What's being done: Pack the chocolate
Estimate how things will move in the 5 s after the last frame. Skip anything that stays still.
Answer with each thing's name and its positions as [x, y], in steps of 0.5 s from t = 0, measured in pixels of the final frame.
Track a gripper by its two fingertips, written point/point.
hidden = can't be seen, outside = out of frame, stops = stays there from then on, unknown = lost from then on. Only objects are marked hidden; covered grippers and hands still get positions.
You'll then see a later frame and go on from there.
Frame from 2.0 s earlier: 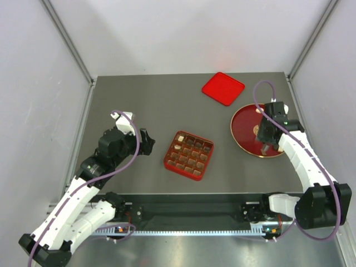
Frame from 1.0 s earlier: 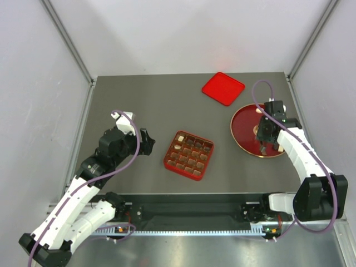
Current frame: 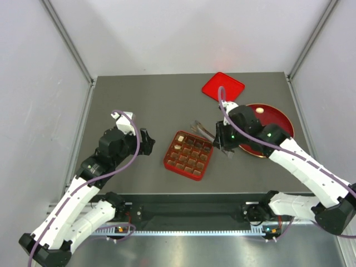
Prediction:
metal tongs: [212, 139] [204, 151] [205, 152] [208, 149] [231, 141] [271, 133] [280, 144] [280, 146] stops
round tan chocolate: [196, 126] [185, 139] [186, 146] [187, 148] stops
robot's right gripper: [214, 144]/[218, 143] [207, 155]/[211, 154] [207, 157]/[212, 155] [208, 156]/[213, 154] [223, 139]/[229, 138] [272, 133]/[278, 136] [282, 144]/[289, 148] [279, 146]/[286, 150] stops

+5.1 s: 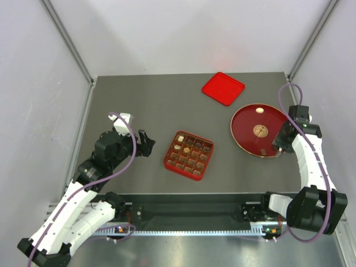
metal tongs: [278, 147] [277, 135] [271, 136] [273, 151] [272, 152] [271, 153] [270, 148] [257, 139] [224, 147] [211, 154] [222, 148]
caramel-coloured chocolate: hidden [273, 145] hidden hidden hidden hidden [267, 139] [250, 128] [212, 135] [196, 146] [194, 150]
robot's right gripper: [277, 147]/[283, 149] [274, 136]/[278, 137] [268, 138]/[275, 140] [271, 152]/[278, 155] [270, 153]/[277, 157] [269, 153]/[276, 156] [269, 151]/[274, 154] [252, 135]/[256, 136] [219, 150]/[223, 150] [210, 158]/[215, 157] [210, 158]/[217, 157]

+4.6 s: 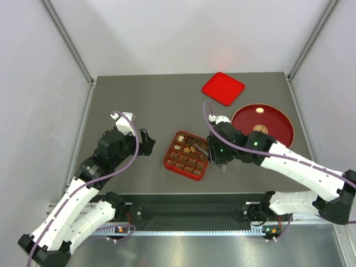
metal tongs: [210, 156] [227, 145] [251, 136] [258, 147] [265, 157] [263, 156] [254, 146] [232, 146] [222, 153] [220, 161] [224, 149]
brown rectangular chocolate: hidden hidden [263, 151] hidden hidden hidden [245, 132] [221, 135] [207, 142] [204, 152] [203, 155]
robot's right gripper: [209, 159]/[215, 157] [211, 153]/[218, 152] [250, 139]/[257, 141] [262, 154]/[270, 156] [262, 160]/[270, 162] [260, 158]/[265, 159] [253, 148]/[257, 149] [230, 145]/[234, 145] [221, 158]/[225, 157] [222, 165]/[226, 164] [223, 156]/[230, 154]

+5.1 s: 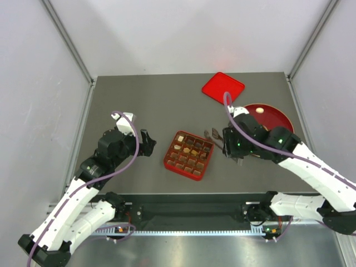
metal tongs: [224, 147] [247, 129] [260, 118] [259, 117] [259, 121] [259, 124] [256, 133] [243, 131] [226, 132] [199, 148] [188, 161]
white oval chocolate: [260, 110] hidden hidden hidden hidden hidden hidden hidden [217, 118] [186, 135] [174, 151]
robot's right gripper: [224, 151]/[231, 149] [254, 124]/[263, 125] [258, 119]/[266, 120] [256, 120]/[264, 121] [257, 124]/[264, 124] [257, 124]/[263, 124] [254, 136]/[260, 136] [250, 142]/[256, 142] [226, 130]/[232, 129] [197, 156]/[202, 153] [189, 166]/[195, 164]

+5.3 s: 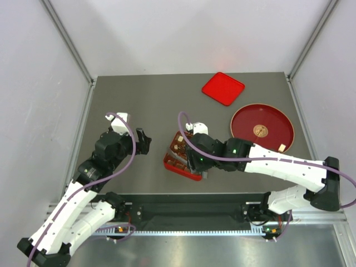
metal tongs: [187, 162] [200, 151] [251, 138] [271, 145] [275, 148] [274, 148] [271, 145] [269, 140] [220, 140] [197, 158] [198, 161]
white rectangular chocolate: [281, 148] [281, 148] hidden hidden hidden hidden hidden hidden [207, 127] [180, 147] [182, 152]
robot's right gripper: [189, 166]/[196, 163] [194, 152]/[201, 150] [250, 139]/[258, 142] [271, 146]/[279, 150] [276, 152]/[283, 156] [273, 151]/[279, 155] [270, 150]/[275, 152] [266, 140]/[270, 142] [214, 146]/[218, 145] [197, 164]/[201, 163] [198, 164]/[202, 163]

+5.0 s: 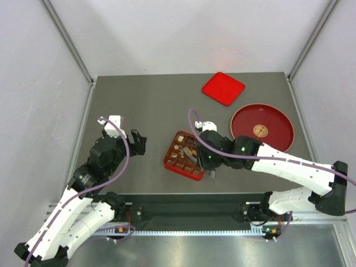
metal tongs: [197, 161] [199, 161] [210, 149] [266, 146] [271, 154] [273, 153] [271, 155] [268, 152] [263, 145] [258, 138] [223, 152]
dark chocolate: hidden hidden hidden hidden hidden hidden hidden hidden hidden [248, 125] [207, 139]
robot's right gripper: [198, 164]/[202, 163] [198, 164]/[204, 162] [212, 150]/[218, 149] [266, 147]/[273, 150] [269, 155]/[276, 158] [271, 154]/[278, 157] [271, 156]/[277, 158] [262, 153]/[268, 156] [261, 153]/[267, 156] [260, 140]/[265, 142] [220, 154]/[224, 154]

